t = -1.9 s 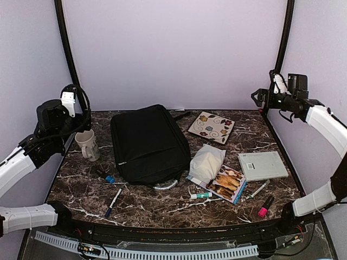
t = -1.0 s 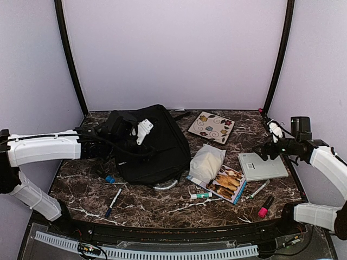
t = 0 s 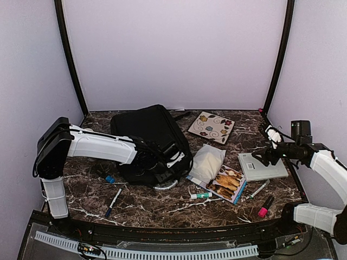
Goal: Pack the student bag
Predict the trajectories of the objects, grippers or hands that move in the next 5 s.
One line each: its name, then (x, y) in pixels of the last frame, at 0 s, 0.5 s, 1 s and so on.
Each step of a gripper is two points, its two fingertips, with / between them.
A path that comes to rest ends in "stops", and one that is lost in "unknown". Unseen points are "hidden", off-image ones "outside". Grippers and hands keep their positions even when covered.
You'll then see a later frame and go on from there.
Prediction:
black backpack: (150, 146) (150, 153) (153, 159) (153, 160) stops
white pouch: (207, 163) (207, 163) (208, 163) (208, 163) (208, 163) (208, 163) (211, 160) (236, 153) (252, 142) stops
left gripper: (170, 179)/(174, 175) (159, 177)/(161, 175) (159, 186)/(161, 185) (171, 178)/(174, 173) (197, 178)/(200, 172) (202, 176)/(204, 171) (199, 178)/(202, 174) (199, 179)/(201, 175) (203, 179)/(207, 174) (212, 179)/(215, 175) (211, 182)/(213, 178)
right gripper: (252, 154)/(267, 166) (251, 155)/(266, 167) (253, 145)/(267, 156) (245, 142)/(257, 148) (230, 153)/(241, 156) (220, 160)/(227, 161) (221, 153)/(224, 154) (244, 140)/(246, 142) (252, 126)/(260, 131) (239, 145)/(250, 151) (228, 165)/(235, 168)

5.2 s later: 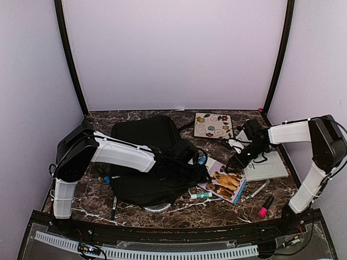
black backpack: (150, 161) (149, 162) (148, 161) (148, 159) (147, 155) stops
dog picture book: (218, 180) (218, 180) (219, 176) (218, 172) (215, 168) (216, 168) (209, 162) (177, 146) (162, 136) (159, 132) (161, 132)
left gripper: (209, 183)/(211, 180) (209, 182)/(210, 179) (209, 174)/(211, 171) (210, 167)/(211, 164) (212, 157)/(215, 154) (207, 165)/(209, 161) (205, 158)/(207, 155) (173, 141)/(174, 139) (156, 132)/(158, 129) (153, 127)/(154, 125) (154, 127)/(155, 124)
right gripper: (225, 170)/(230, 172) (225, 170)/(230, 172) (224, 167)/(230, 169) (223, 164)/(229, 166) (221, 163)/(226, 165) (219, 164)/(225, 166) (225, 163)/(232, 165) (215, 136)/(218, 143) (196, 126)/(197, 136) (186, 131)/(185, 140) (183, 138)/(182, 142)

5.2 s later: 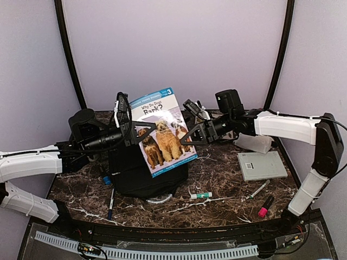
black backpack: (147, 155) (147, 155) (147, 155) (147, 155) (147, 155) (148, 154) (150, 151) (152, 145) (153, 140) (151, 140) (150, 142)
dog picture book: (163, 133) (181, 134) (199, 135) (216, 136) (217, 139) (215, 134) (207, 128) (189, 150) (171, 172) (160, 163) (153, 156)
left gripper: (155, 128)/(156, 125) (151, 147)/(154, 144) (146, 167)/(152, 163) (144, 185)/(151, 180) (151, 187)/(155, 183) (153, 183)/(155, 181) (153, 169)/(155, 168) (154, 154)/(156, 152) (155, 138)/(157, 136) (153, 139)/(154, 137) (154, 144)/(155, 141)
right gripper: (182, 140)/(181, 142) (198, 141)/(197, 144) (215, 143)/(214, 146) (229, 145)/(228, 148) (230, 148)/(229, 151) (229, 143)/(228, 146) (221, 135)/(220, 138) (204, 153)/(203, 156) (187, 171)/(186, 173) (174, 161)/(173, 164) (168, 154)/(167, 157)

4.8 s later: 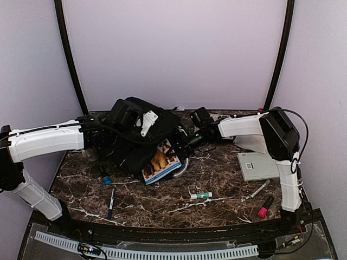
black backpack: (149, 140) (151, 145) (153, 150) (156, 152) (167, 152) (170, 152) (167, 152) (165, 152) stops
dog picture book: (154, 154) (153, 158) (152, 162) (155, 165) (164, 165) (163, 163) (156, 161) (155, 159) (155, 156) stops
left gripper: (152, 141)/(153, 139) (158, 146)/(159, 144) (164, 152)/(165, 149) (164, 154)/(165, 152) (165, 151)/(166, 149) (161, 149)/(162, 147) (155, 149)/(156, 146) (152, 146)/(153, 144) stops
right gripper: (167, 153)/(166, 155) (168, 155)/(168, 158) (170, 157)/(170, 160) (171, 161)/(175, 166) (184, 179)/(189, 185) (184, 190)/(190, 196) (174, 195)/(181, 200) (155, 192)/(162, 196) (144, 188)/(151, 192) (143, 184)/(149, 188) (142, 184)/(148, 189)

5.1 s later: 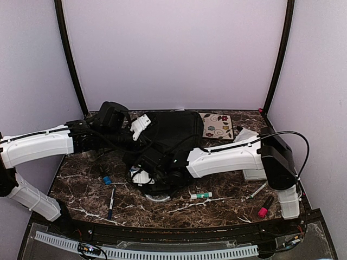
black backpack: (164, 152) (163, 152) (162, 150) (162, 149) (163, 146) stops
pale grey notebook: (262, 166) (262, 166) (262, 166) (262, 166) (262, 166) (262, 166) (262, 166) (262, 166) (262, 166) (259, 167) (238, 176)
left gripper: (151, 145)/(152, 142) (151, 145)/(152, 142) (152, 145)/(153, 142) (153, 149)/(155, 147) (156, 158)/(159, 155) (166, 164)/(171, 159) (183, 165)/(187, 160) (199, 170)/(203, 166) (204, 173)/(209, 169) (206, 176)/(211, 173) (204, 179)/(209, 175)
right gripper: (142, 185)/(148, 189) (140, 177)/(146, 182) (146, 166)/(151, 171) (156, 187)/(164, 191) (207, 193)/(217, 196) (243, 163)/(252, 167) (271, 156)/(279, 160) (276, 161)/(281, 163) (274, 162)/(278, 163) (269, 162)/(273, 163) (248, 165)/(250, 167)

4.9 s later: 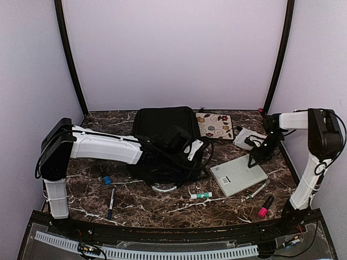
pale grey notebook: (239, 175) (231, 181) (231, 181) (229, 181) (227, 181) (221, 173) (217, 171) (217, 171) (218, 171) stops
green and white glue stick: (201, 196) (201, 198) (201, 200) (201, 198) (201, 199) (201, 204) (201, 207) stops
left gripper: (204, 179)/(209, 175) (209, 180)/(215, 175) (215, 181)/(220, 178) (219, 181)/(223, 178) (219, 180)/(223, 178) (213, 175)/(217, 172) (207, 162)/(211, 158) (204, 176)/(208, 174) (206, 183)/(211, 180) (213, 183)/(217, 181) (215, 182)/(218, 179)
right gripper: (249, 166)/(252, 167) (237, 158)/(240, 159) (251, 174)/(255, 175) (251, 181)/(256, 182) (245, 177)/(250, 178) (231, 163)/(235, 164) (218, 160)/(223, 160) (224, 167)/(228, 168) (228, 172)/(232, 173) stops

